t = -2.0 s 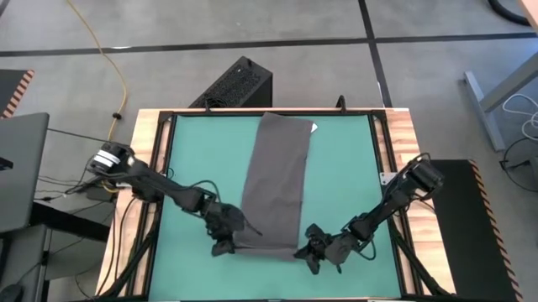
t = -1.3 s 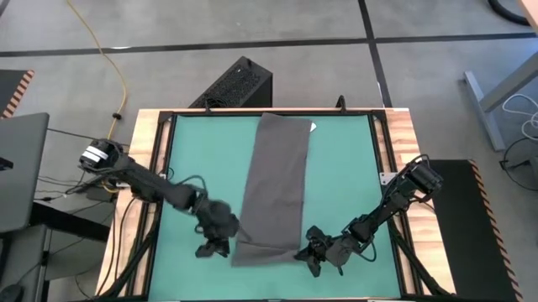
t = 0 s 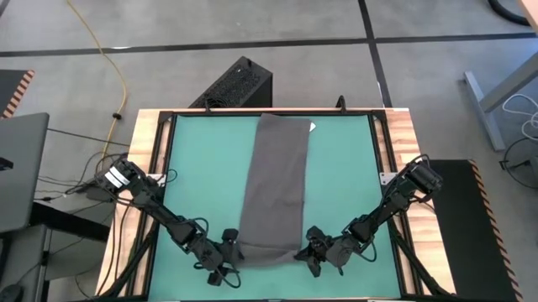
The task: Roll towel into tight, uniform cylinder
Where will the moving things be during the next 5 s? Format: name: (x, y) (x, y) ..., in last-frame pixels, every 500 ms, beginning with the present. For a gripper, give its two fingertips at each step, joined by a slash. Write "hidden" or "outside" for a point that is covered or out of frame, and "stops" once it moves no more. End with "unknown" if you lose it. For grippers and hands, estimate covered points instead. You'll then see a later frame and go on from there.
robot's left gripper: (242, 256)/(239, 269) (236, 273)/(236, 274) (238, 269)/(238, 269) (240, 264)/(240, 264) (244, 259)/(244, 260) (255, 248)/(254, 250) (249, 242)/(249, 248) (249, 242)/(246, 252) (271, 255)/(268, 265) (269, 245)/(267, 255) (269, 241)/(268, 250)

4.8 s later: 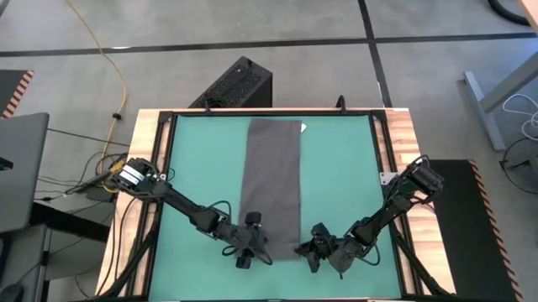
robot's left gripper: (269, 241)/(267, 251) (270, 239)/(268, 249) (270, 239)/(269, 248) (269, 235)/(267, 245) (256, 238)/(255, 248) (249, 235)/(249, 245) (250, 235)/(250, 244) (250, 235)/(249, 245) (248, 237)/(246, 247) (239, 252)/(235, 262) (246, 248)/(243, 258)
robot's right gripper: (295, 249)/(297, 245) (300, 252)/(303, 247) (296, 251)/(297, 244) (291, 248)/(291, 247) (292, 246)/(292, 245) (289, 246)/(290, 243) (297, 262)/(295, 248) (299, 258)/(297, 246) (297, 251)/(297, 248) stops

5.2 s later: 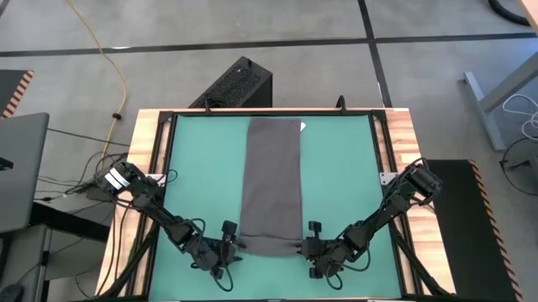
robot's left gripper: (246, 246)/(244, 256) (245, 249)/(242, 260) (244, 246)/(241, 256) (243, 247)/(243, 248) (234, 262)/(234, 263) (231, 255)/(231, 257) (242, 257)/(241, 260) (262, 257)/(261, 261) (260, 251)/(259, 254) (260, 247)/(259, 250) (261, 242)/(260, 244)

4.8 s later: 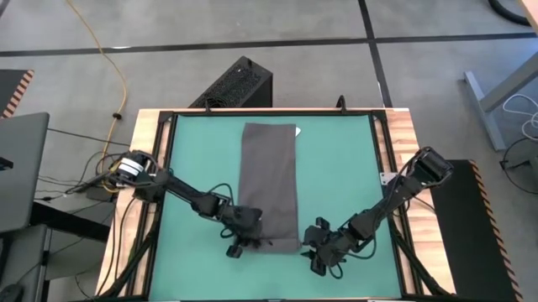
robot's left gripper: (261, 244)/(260, 247) (261, 241)/(260, 244) (262, 241)/(261, 244) (262, 241)/(261, 244) (262, 241)/(261, 243) (262, 240)/(261, 243) (262, 241)/(261, 244) (260, 244)/(259, 247) (261, 241)/(260, 244) (251, 244)/(249, 247) (250, 239)/(248, 249)
robot's right gripper: (300, 256)/(302, 246) (290, 246)/(291, 235) (286, 251)/(284, 235) (289, 247)/(287, 232) (296, 258)/(295, 242) (279, 238)/(281, 222) (284, 246)/(286, 231) (289, 241)/(290, 232) (290, 244)/(290, 242) stops

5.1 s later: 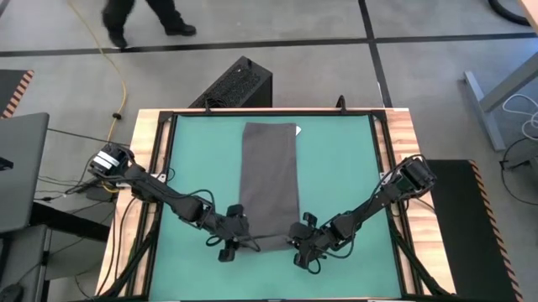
robot's left gripper: (250, 236)/(249, 247) (252, 243)/(250, 254) (250, 247)/(249, 253) (251, 241)/(251, 242) (245, 235)/(245, 241) (258, 241)/(255, 248) (270, 235)/(269, 242) (267, 238)/(266, 245) stops
robot's right gripper: (290, 245)/(291, 243) (290, 245)/(291, 243) (291, 246)/(291, 244) (296, 254)/(296, 253) (295, 250)/(296, 248) (294, 248)/(295, 246) (294, 247)/(295, 245) (293, 249)/(296, 242) (302, 244)/(306, 234) (297, 263)/(296, 250) (296, 253)/(295, 241)

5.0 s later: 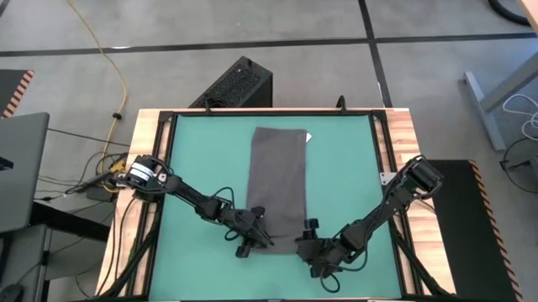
robot's left gripper: (266, 239)/(264, 246) (266, 238)/(262, 247) (255, 238)/(252, 247) (258, 242)/(254, 252) (255, 228)/(254, 239) (253, 244)/(253, 244) (246, 256)/(246, 256) (242, 253)/(242, 253) (244, 245)/(243, 249) (249, 239)/(248, 245) (271, 247)/(269, 255)
robot's right gripper: (296, 253)/(295, 241) (298, 249)/(297, 238) (299, 243)/(299, 242) (298, 242)/(299, 241) (298, 243)/(298, 241) (300, 247)/(300, 246) (292, 251)/(292, 249) (291, 246)/(291, 245) (290, 239)/(290, 238) stops

